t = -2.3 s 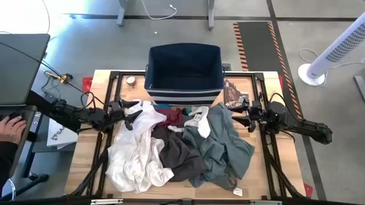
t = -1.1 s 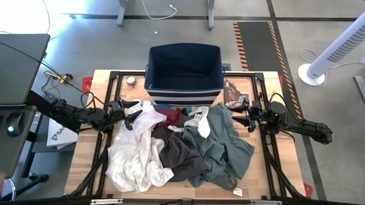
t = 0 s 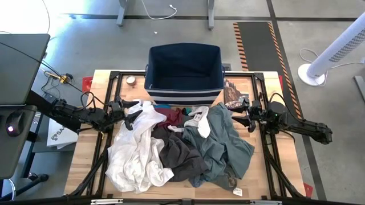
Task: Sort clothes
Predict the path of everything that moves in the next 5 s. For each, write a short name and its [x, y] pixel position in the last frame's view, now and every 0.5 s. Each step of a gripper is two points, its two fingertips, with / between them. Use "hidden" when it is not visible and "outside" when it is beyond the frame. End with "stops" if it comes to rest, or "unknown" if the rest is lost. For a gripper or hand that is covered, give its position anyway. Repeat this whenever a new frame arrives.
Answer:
robot's left gripper: [139, 102]/[143, 110] [139, 102]/[143, 110] [139, 102]/[143, 110] [139, 102]/[143, 110] [139, 102]/[143, 110] [139, 102]/[143, 110] [140, 104]/[142, 111] [143, 110]/[143, 117] [144, 109]/[144, 114] [135, 95]/[137, 101] [131, 85]/[136, 94]
robot's right gripper: [231, 117]/[230, 110] [231, 117]/[230, 110] [231, 117]/[230, 110] [231, 117]/[230, 110] [231, 117]/[230, 110] [231, 117]/[230, 110] [231, 117]/[230, 110] [231, 117]/[230, 110] [231, 117]/[230, 110] [232, 107]/[232, 101] [235, 102]/[235, 97]

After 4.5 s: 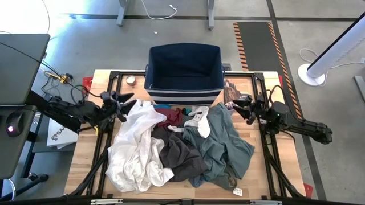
robot's left gripper: [134, 94]/[137, 100] [131, 84]/[136, 94] [128, 74]/[135, 82] [138, 74]/[143, 83] [158, 92]/[161, 102] [171, 106]/[172, 117] [181, 109]/[182, 120] [196, 115]/[195, 126] [198, 109]/[198, 119] [202, 120]/[201, 131] [199, 125]/[197, 135]
robot's right gripper: [232, 107]/[232, 101] [235, 102]/[235, 96] [236, 93]/[237, 87] [225, 84]/[226, 79] [210, 101]/[209, 97] [204, 119]/[203, 114] [206, 135]/[207, 130] [210, 144]/[211, 138] [210, 143]/[210, 137] [210, 142]/[211, 137] [209, 134]/[211, 131]

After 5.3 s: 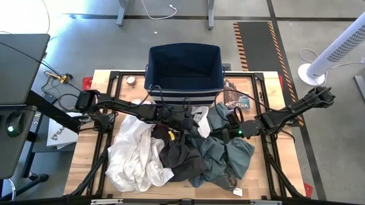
white sock: [202, 120] [202, 120] [202, 120] [202, 120] [204, 120] [205, 116] [195, 113] [184, 110] [178, 110] [187, 115] [191, 106]
robot's left gripper: [199, 127]/[197, 137] [204, 128]/[201, 138] [201, 128]/[198, 138] [203, 129]/[201, 135] [204, 128]/[204, 128] [210, 112]/[210, 112] [207, 102]/[207, 102] [187, 94]/[187, 94] [178, 101]/[178, 101] [189, 106]/[189, 106] [190, 96]/[190, 96]
robot's right gripper: [210, 134]/[212, 131] [222, 126]/[223, 122] [224, 124]/[226, 119] [225, 123]/[227, 117] [225, 122]/[228, 116] [225, 121]/[228, 116] [225, 119]/[228, 113] [225, 119]/[229, 113] [224, 120]/[227, 114] [220, 124]/[224, 119] [220, 127]/[223, 121]

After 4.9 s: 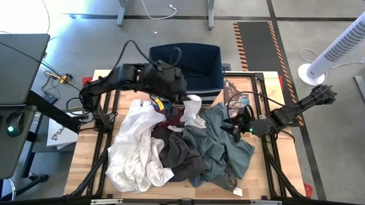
white sock: [192, 108] [187, 100] [187, 102] [189, 98] [188, 60] [180, 50] [189, 78] [192, 90] stops
robot's left gripper: [190, 99]/[190, 99] [185, 87]/[185, 87] [179, 95]/[179, 95] [183, 83]/[183, 83] [181, 42]/[181, 42] [179, 38]/[179, 38] [180, 42]/[183, 48] [190, 72]/[189, 80] [200, 109]/[197, 117] [204, 121]/[201, 128] [200, 121]/[199, 126]

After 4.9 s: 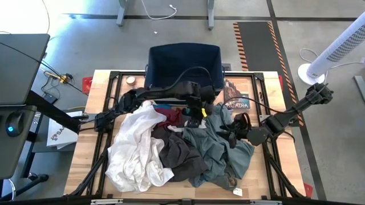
white sock: [190, 124] [190, 124] [190, 124] [190, 124] [191, 119] [194, 103] [197, 86] [185, 71] [175, 61] [174, 60] [176, 74]
robot's left gripper: [201, 119]/[199, 124] [205, 121]/[203, 126] [205, 126]/[203, 131] [203, 121]/[201, 126] [201, 123]/[201, 123] [209, 106]/[209, 106] [202, 70]/[202, 70] [181, 33]/[181, 33] [174, 31]/[174, 31] [177, 43]/[179, 47] [163, 81]/[163, 86]

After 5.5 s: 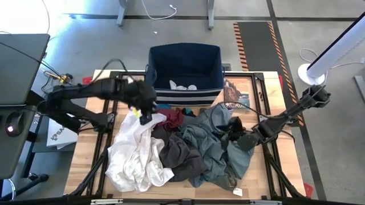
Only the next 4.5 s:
white shirt: [137, 150] [137, 150] [137, 150] [139, 150] [143, 149] [150, 146] [151, 145] [152, 145] [152, 142] [153, 138]
robot's left gripper: [155, 108]/[156, 113] [146, 130]/[150, 132] [145, 132]/[148, 135] [151, 140]/[151, 140] [172, 134]/[172, 134] [168, 105]/[168, 105] [169, 99]/[169, 99] [170, 101]/[170, 101] [167, 100]/[167, 100] [154, 87]/[154, 87]
robot's right gripper: [211, 133]/[215, 128] [210, 149]/[212, 142] [207, 145]/[209, 139] [208, 142]/[208, 138] [212, 150]/[212, 143] [214, 146]/[212, 138] [187, 146]/[189, 137] [171, 148]/[175, 139] [169, 145]/[172, 140] [189, 127]/[189, 127]

